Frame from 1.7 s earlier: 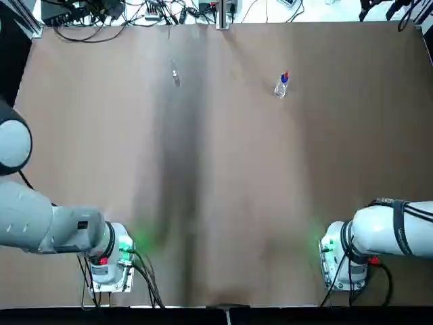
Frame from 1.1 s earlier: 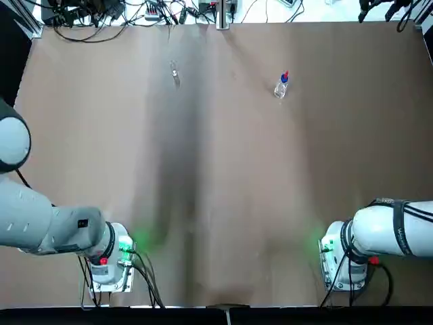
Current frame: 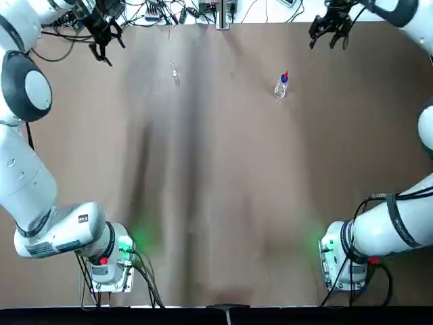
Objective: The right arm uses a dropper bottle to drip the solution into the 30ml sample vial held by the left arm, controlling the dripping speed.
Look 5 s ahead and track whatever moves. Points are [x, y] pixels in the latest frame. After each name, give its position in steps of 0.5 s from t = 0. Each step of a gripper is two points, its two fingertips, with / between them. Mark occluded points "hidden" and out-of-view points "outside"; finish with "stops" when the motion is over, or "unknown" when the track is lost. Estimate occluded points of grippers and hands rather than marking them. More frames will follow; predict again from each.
left gripper: [112, 66]/[124, 48] [134, 68]/[140, 49] [148, 77]/[152, 60] [157, 79]/[160, 61] [166, 81]/[168, 62] [171, 80]/[173, 63] [172, 80]/[172, 64] [168, 77]/[168, 59] [164, 75]/[165, 56] [162, 74]/[163, 55] [165, 77]/[165, 59]
right gripper: [311, 49]/[332, 48] [288, 60]/[305, 60] [281, 66]/[295, 66] [283, 70]/[293, 70] [283, 73]/[292, 73] [284, 73]/[291, 73] [284, 74]/[289, 74] stops

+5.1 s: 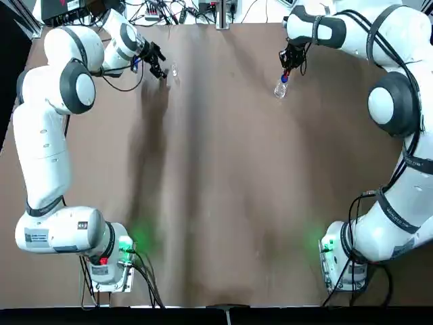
clear glass sample vial: [174, 69] [174, 69] [174, 69] [174, 69] [174, 69] [174, 70] [175, 70] [175, 70] [176, 70] [183, 65] [202, 64]
glass dropper with red bulb: [284, 80] [284, 79] [286, 75] [287, 70] [288, 67] [290, 63] [291, 60] [290, 58] [288, 56] [286, 54] [280, 51]
left gripper: [166, 77]/[165, 60] [168, 76]/[167, 58] [170, 76]/[170, 59] [171, 79]/[171, 61] [173, 81]/[174, 64] [175, 80]/[176, 67] [177, 78]/[177, 69] [177, 77]/[177, 69] [178, 76]/[179, 68] [186, 70]/[186, 63] [203, 71]/[204, 64]
right gripper: [285, 75]/[288, 75] [285, 73]/[288, 73] [287, 70]/[290, 70] [288, 65]/[291, 65] [289, 61]/[292, 61] [290, 57]/[294, 58] [291, 54]/[295, 55] [290, 52]/[294, 53] [288, 49]/[292, 51] [286, 47]/[290, 48] [281, 44]/[285, 45]

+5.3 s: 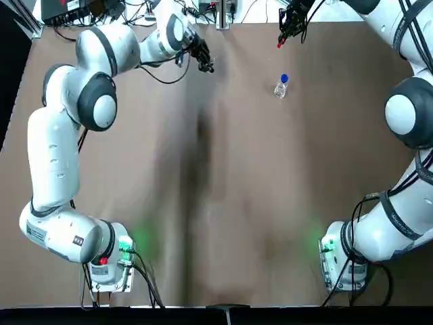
clear glass sample vial: [212, 64] [227, 66] [237, 64] stops
glass dropper with red bulb: [277, 49] [272, 47] [268, 46] [266, 41] [263, 42] [260, 44] [258, 41] [254, 43] [253, 45] stops
left gripper: [213, 71]/[213, 64] [229, 73]/[228, 66] [239, 70]/[238, 64] [242, 71]/[241, 65] stops
right gripper: [279, 42]/[282, 44] [274, 40]/[277, 43] [271, 39]/[274, 41] [270, 34]/[273, 37] [267, 34]/[270, 37] [263, 36]/[266, 39] [261, 32]/[265, 36] [258, 34]/[261, 38] [256, 37]/[260, 41] stops

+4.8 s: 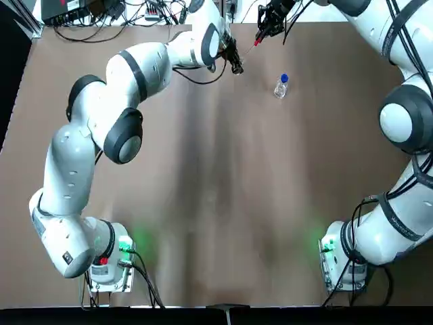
clear glass sample vial: [240, 66] [240, 66] [240, 66] [239, 64] [238, 62] [233, 57] [215, 57] [195, 57] [175, 58] [167, 69] [169, 77]
glass dropper with red bulb: [253, 47] [252, 48] [252, 48] [256, 46] [261, 42] [271, 38] [278, 45] [285, 54] [291, 63] stops
left gripper: [243, 72]/[242, 65] [243, 72]/[242, 65] [243, 72]/[242, 65] [242, 70]/[241, 64] [240, 68]/[239, 62] [235, 64]/[234, 57] [217, 63]/[217, 56] [197, 63]/[197, 56] [177, 64]/[178, 56] [169, 74]/[171, 67] [172, 82]/[172, 74]
right gripper: [256, 39]/[259, 42] [256, 40]/[258, 43] [256, 40]/[258, 43] [259, 37]/[262, 40] [265, 33]/[267, 36] [275, 30]/[278, 32] [282, 37]/[285, 39] [287, 47]/[290, 48] [292, 56]/[296, 57] stops

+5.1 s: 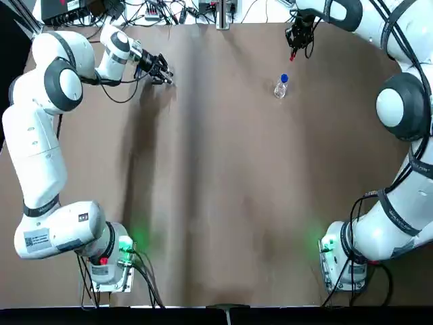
left gripper: [172, 83]/[173, 75] [173, 86]/[173, 78] [168, 90]/[173, 74] [162, 88]/[168, 69] [148, 84]/[159, 67] [130, 73]/[147, 62] [107, 56]/[129, 51] [90, 34]/[116, 36] [86, 26]/[112, 28] [85, 25]/[112, 27] [82, 26]/[109, 26]

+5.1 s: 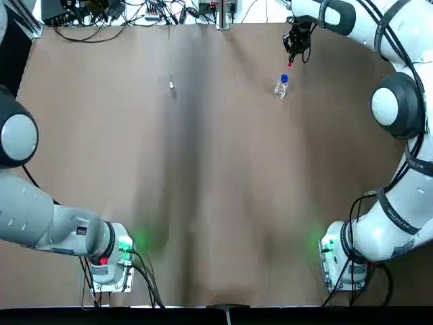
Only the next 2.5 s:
glass dropper with red bulb: [288, 68] [288, 71] [286, 75] [284, 80] stops
right gripper: [290, 61]/[293, 62] [289, 63]/[292, 65] [286, 61]/[296, 63] [282, 56]/[301, 59] [298, 31]/[319, 35] [328, 20]/[352, 22]

